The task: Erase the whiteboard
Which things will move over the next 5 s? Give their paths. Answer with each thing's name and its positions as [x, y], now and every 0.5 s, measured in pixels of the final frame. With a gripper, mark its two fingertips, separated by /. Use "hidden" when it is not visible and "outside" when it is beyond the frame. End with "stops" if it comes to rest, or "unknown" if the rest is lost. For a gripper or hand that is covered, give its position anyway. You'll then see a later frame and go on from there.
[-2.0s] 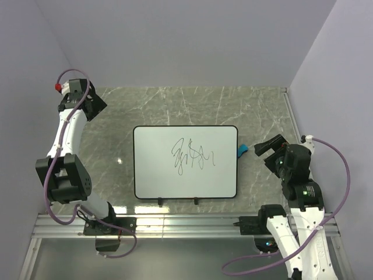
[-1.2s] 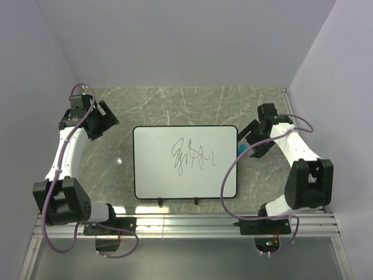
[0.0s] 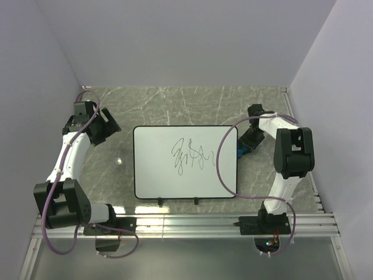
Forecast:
blue eraser: [242, 152] [252, 153] [255, 157] [252, 160] [246, 142] [214, 136] [194, 142] [184, 145] [170, 140] [190, 163] [180, 158]
robot's left gripper: [105, 139]/[120, 128] [110, 142]/[125, 131] [122, 140]/[133, 132] [130, 143]/[138, 136] [135, 147]/[142, 140] [142, 155]/[148, 150] [147, 158]/[151, 154] [151, 156]/[152, 155] [153, 156]/[154, 156] stops
robot's right gripper: [240, 150]/[245, 153] [256, 148]/[261, 152] [256, 152]/[260, 157] [254, 156]/[258, 161] [249, 134]/[253, 138] [211, 128]/[216, 130] [190, 136]/[196, 137] [181, 138]/[187, 138] [166, 133]/[173, 133] [187, 157]/[193, 157] [196, 174]/[202, 173]

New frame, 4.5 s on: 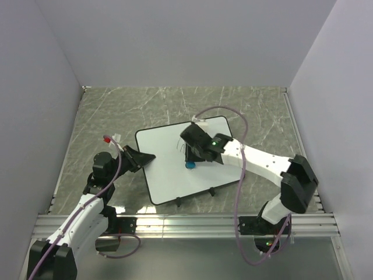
blue eraser: [190, 163] [180, 158] [171, 153] [173, 150] [177, 149] [184, 151] [200, 155] [186, 140] [187, 140] [201, 149] [187, 134]
robot's left gripper: [153, 157]/[154, 156] [155, 157]/[156, 156] [156, 156]/[157, 156] [155, 157]/[157, 156] [157, 157]/[158, 156] [157, 155]/[159, 155] [157, 155]/[159, 154] [159, 154]/[160, 153] [159, 154]/[161, 153] [161, 154]/[162, 153] [162, 155]/[164, 155]
robot's right gripper: [187, 157]/[193, 157] [196, 174]/[202, 173] [166, 146]/[172, 145] [195, 150]/[200, 150] [203, 169]/[209, 169] [171, 136]/[177, 136] [199, 149]/[205, 150] [188, 138]/[194, 139] [186, 135]/[191, 136] [204, 148]/[209, 150] [185, 127]/[190, 129]

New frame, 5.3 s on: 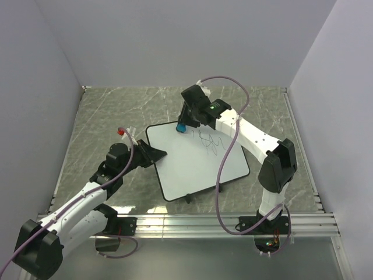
blue eraser: [181, 127] [200, 153] [190, 133] [204, 143] [210, 145] [203, 134] [206, 135] [221, 152] [211, 135] [202, 122] [208, 127]
robot's right gripper: [180, 121]/[185, 122] [199, 147]/[204, 149] [191, 130]/[195, 132] [189, 124]/[194, 126] [213, 147]/[218, 150] [198, 121]/[203, 124] [205, 132]/[209, 135] [221, 151]/[226, 154] [210, 130]/[214, 134] [201, 119]/[204, 122] [208, 126]/[211, 130]

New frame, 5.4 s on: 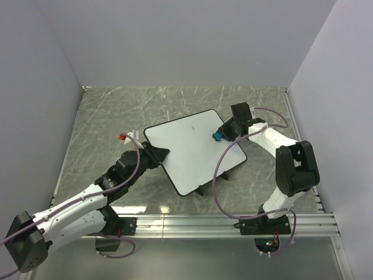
blue eraser: [219, 135] [225, 138] [218, 128] [217, 127] [223, 134] [218, 128] [212, 123] [220, 130] [217, 126] [217, 124] [223, 128]
robot's right gripper: [218, 132]/[221, 136] [226, 139]/[229, 143] [218, 125]/[221, 129] [207, 121]/[210, 125] [225, 134]/[228, 139] [212, 121]/[215, 125] [210, 120]/[213, 124] [221, 129]/[223, 133] [216, 120]/[219, 125] [218, 127]/[221, 131] [223, 125]/[225, 129]

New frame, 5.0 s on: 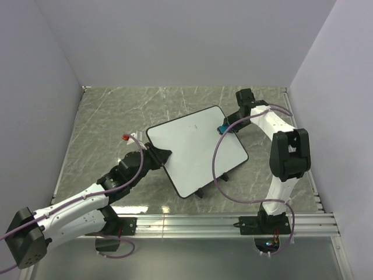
blue eraser: [224, 128] [205, 123] [199, 123] [203, 125] [190, 124] [194, 125] [201, 126] [185, 125] [201, 129] [192, 126] [197, 129]
robot's right gripper: [224, 127]/[227, 131] [209, 121]/[212, 125] [182, 116]/[185, 121] [204, 123]/[206, 128] [194, 117]/[196, 121] [187, 122]/[190, 127] [212, 131]/[215, 135] [177, 119]/[180, 123] [203, 129]/[206, 133] [187, 124]/[191, 127] [191, 127]/[194, 131]

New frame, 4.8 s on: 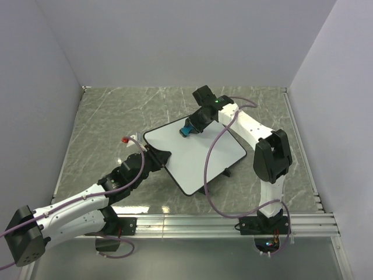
black-framed whiteboard: [194, 152] [195, 152] [198, 152] [203, 152] [212, 153] [199, 155] [198, 154] [189, 156] stops
blue eraser: [186, 130] [214, 127] [243, 148] [251, 165] [252, 159] [239, 159] [236, 154] [228, 155] stops
robot's left gripper: [166, 154]/[170, 153] [166, 154]/[171, 153] [167, 157]/[171, 157] [170, 159]/[175, 159] [184, 169]/[189, 168] [171, 173]/[175, 171] [178, 179]/[184, 177] [164, 181]/[170, 179] stops
robot's right gripper: [186, 128]/[189, 133] [214, 126]/[217, 130] [251, 145]/[254, 150] [251, 163]/[258, 174] [246, 161]/[255, 175] [242, 167]/[250, 181] [240, 170]/[249, 183] [235, 180]/[239, 188] [226, 197]/[227, 199] [223, 191]/[223, 191] [242, 179]/[243, 181]

